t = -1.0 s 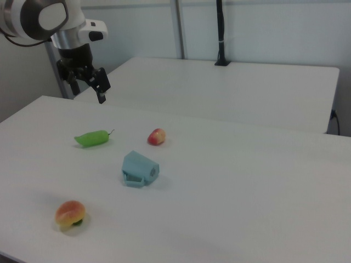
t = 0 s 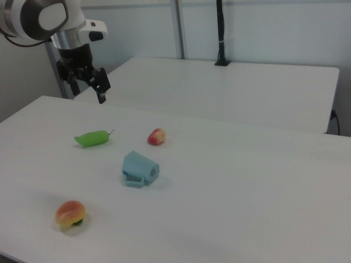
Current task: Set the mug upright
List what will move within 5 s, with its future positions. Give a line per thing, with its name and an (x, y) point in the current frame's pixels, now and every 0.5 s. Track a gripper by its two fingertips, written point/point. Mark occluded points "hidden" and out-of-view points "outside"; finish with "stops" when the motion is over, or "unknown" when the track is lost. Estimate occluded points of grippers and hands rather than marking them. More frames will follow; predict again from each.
light blue mug: (140, 169) (140, 169) (140, 169) (140, 169) (140, 169) (140, 169) (140, 169) (142, 170) (143, 165) (142, 148) (141, 131)
gripper: (102, 102)/(79, 94) (105, 106)/(82, 102) (115, 106)/(97, 104) (124, 119)/(111, 122) (131, 135)/(120, 140) (136, 150)/(125, 157) (146, 157)/(135, 164) (151, 164)/(145, 170) (150, 163)/(147, 165) (134, 142)/(132, 142) (147, 128)/(144, 128)

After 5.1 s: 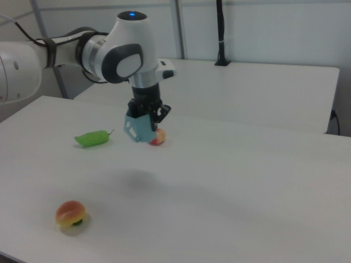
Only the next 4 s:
light blue mug: (141, 127) (154, 153) (163, 169) (168, 176) (166, 174) (164, 173) stops
gripper: (154, 129)/(151, 129) (170, 157)/(167, 157) (180, 174)/(177, 174) (184, 179)/(175, 179) (185, 147)/(158, 148) (158, 110)/(132, 103) (97, 92)/(74, 79) (94, 93)/(69, 83) (102, 94)/(77, 86)

